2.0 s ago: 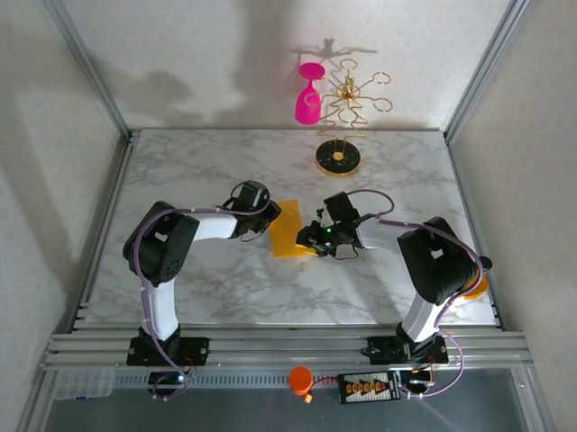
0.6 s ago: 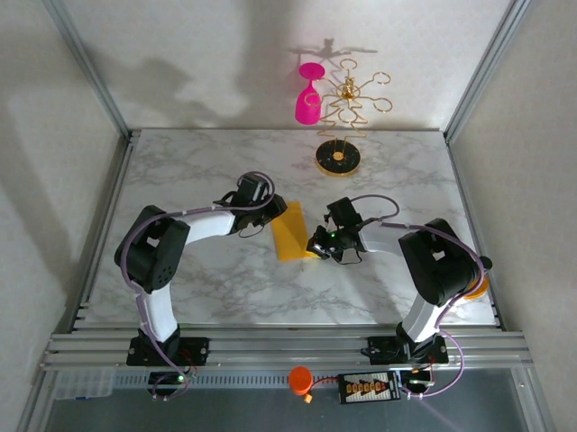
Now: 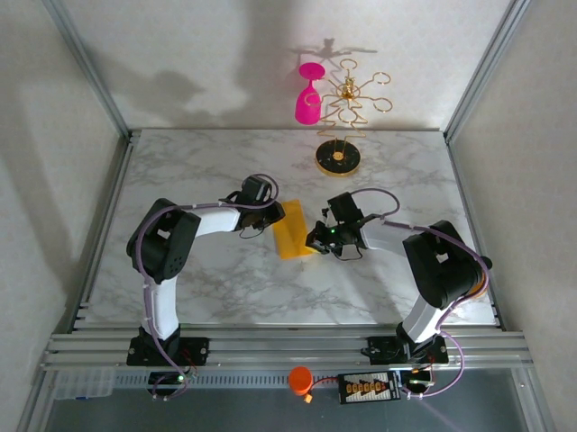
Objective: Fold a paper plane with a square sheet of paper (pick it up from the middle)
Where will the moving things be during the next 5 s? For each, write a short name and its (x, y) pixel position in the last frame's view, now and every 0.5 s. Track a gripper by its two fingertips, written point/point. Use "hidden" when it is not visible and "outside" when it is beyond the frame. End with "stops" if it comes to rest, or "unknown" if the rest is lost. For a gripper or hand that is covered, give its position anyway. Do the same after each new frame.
robot's left gripper: (277, 217)/(282, 214) (278, 218)/(282, 216) (278, 218)/(281, 217) (278, 218)/(281, 217) (278, 218)/(281, 217) (278, 218)/(281, 217) (278, 218)/(281, 217) (278, 218)/(281, 217) (278, 219)/(281, 217) (278, 218)/(282, 216) (256, 200)/(261, 195)
robot's right gripper: (306, 246)/(307, 246) (287, 233)/(287, 233) (284, 236)/(284, 236) (285, 236)/(285, 236) (284, 235)/(284, 235) (285, 234)/(285, 235) (284, 234)/(284, 234) (283, 234)/(283, 234) (284, 234)/(284, 234) (284, 234)/(284, 235) (280, 232)/(285, 235)

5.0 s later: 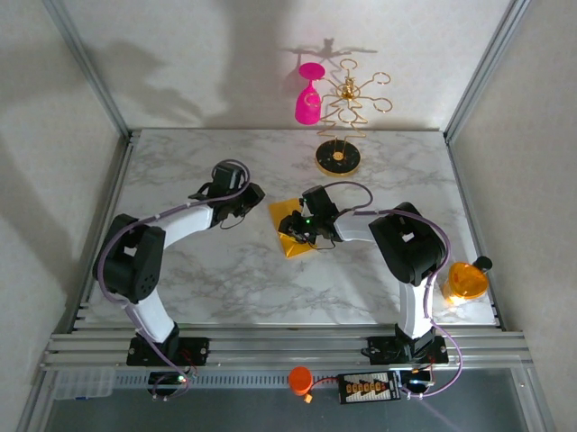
robot's left gripper: (257, 200)/(261, 195) (253, 217)/(258, 212) (259, 222)/(263, 219) (266, 226)/(270, 223) (281, 224)/(281, 224) (282, 224)/(282, 224) (279, 229)/(279, 229) stops

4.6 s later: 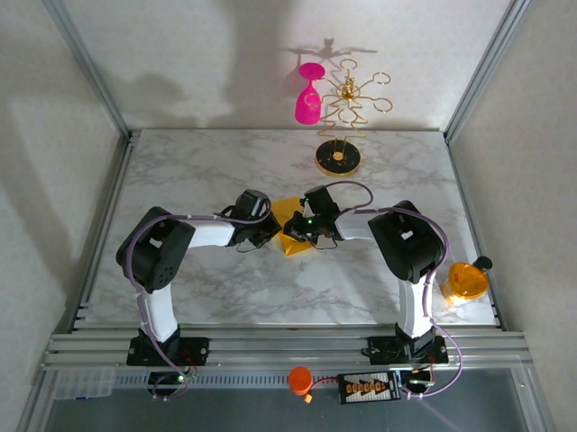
robot's left gripper: (279, 230)/(279, 230) (279, 229)/(279, 229) (279, 229)/(279, 228) (280, 225)/(281, 225) (292, 242)/(293, 241) (288, 247)/(289, 246) (291, 242)/(292, 241) (291, 242)/(292, 241) (290, 244)/(292, 243) (289, 248)/(290, 248) (286, 252)/(287, 251)
robot's right gripper: (284, 234)/(284, 234) (290, 223)/(291, 223) (295, 227)/(295, 227) stops

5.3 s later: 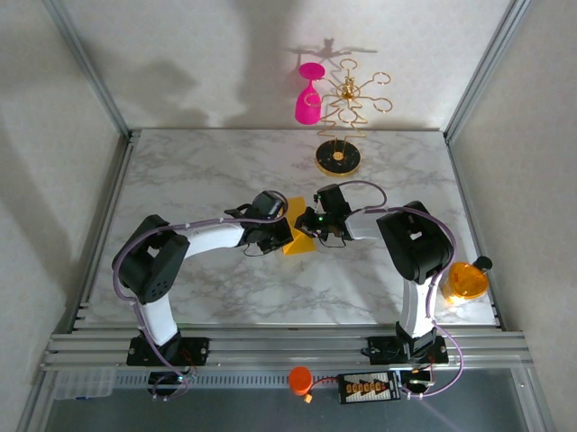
robot's left gripper: (289, 241)/(290, 240) (286, 248)/(286, 248) (286, 248)/(286, 248) (286, 248)/(286, 248) (285, 249)/(285, 248) (285, 248)/(285, 248) (284, 249)/(284, 249) (292, 238)/(293, 237) (291, 243)/(293, 243) (281, 233)/(282, 233) (285, 226)/(285, 226)
robot's right gripper: (296, 228)/(297, 228) (296, 227)/(296, 227) (290, 225)/(290, 225) (292, 239)/(292, 239) (296, 232)/(296, 233) (317, 212)/(317, 213) (299, 226)/(300, 226) (301, 227)/(301, 227) (301, 227)/(301, 227) (301, 226)/(301, 226) (299, 211)/(304, 214)

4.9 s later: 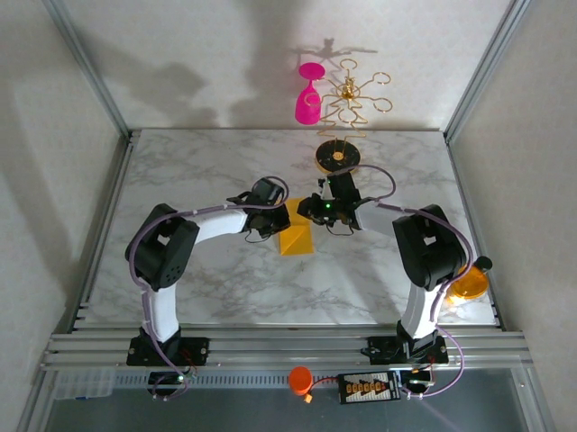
yellow folded paper sheet: (294, 226) (294, 226) (295, 226) (295, 226) (295, 226) (294, 226) (294, 225) (293, 217) (289, 197) (284, 189) (283, 188)
robot's left gripper: (286, 225)/(287, 225) (282, 228)/(282, 227) (282, 227)/(282, 227) (282, 227)/(282, 227) (282, 227)/(282, 227) (282, 227)/(282, 227) (282, 227)/(282, 227) (276, 224)/(279, 222) (253, 214)/(264, 196) (278, 209)/(285, 194) (281, 202)/(284, 198)
robot's right gripper: (298, 212)/(302, 214) (302, 216)/(310, 222) (300, 224)/(308, 230) (298, 226)/(305, 232) (297, 226)/(303, 231) (298, 228)/(303, 232) (294, 227)/(298, 230) (293, 226)/(294, 226) (294, 195)/(294, 195) (288, 191)/(288, 192) (288, 194)/(288, 194)

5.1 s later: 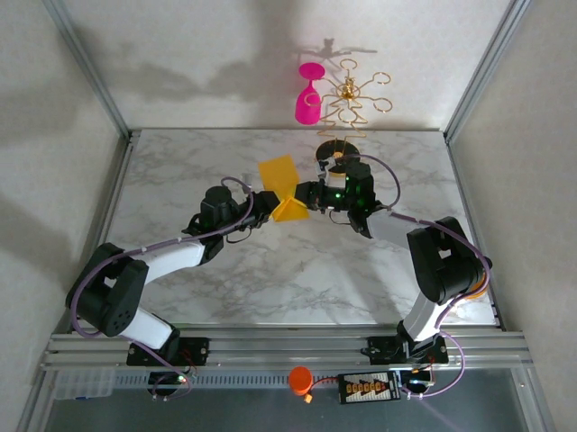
yellow folded paper sheet: (283, 188) (271, 193) (250, 198) (258, 215) (262, 219) (267, 220) (276, 222) (289, 222) stops
robot's left gripper: (282, 202)/(283, 199) (272, 201)/(272, 201) (242, 204)/(243, 204) (259, 226)/(266, 227) (245, 210)/(264, 203) (214, 225)/(230, 210) (218, 228)/(238, 209) (242, 242)/(261, 224) (266, 249)/(276, 240) (272, 248)/(279, 241) (277, 245)/(285, 238)
robot's right gripper: (288, 194)/(288, 194) (302, 191)/(311, 197) (321, 186)/(340, 195) (339, 189)/(356, 200) (317, 202)/(329, 208) (257, 224)/(266, 225) (278, 231)/(287, 232) (288, 221)/(296, 223) (293, 226)/(301, 229) stops

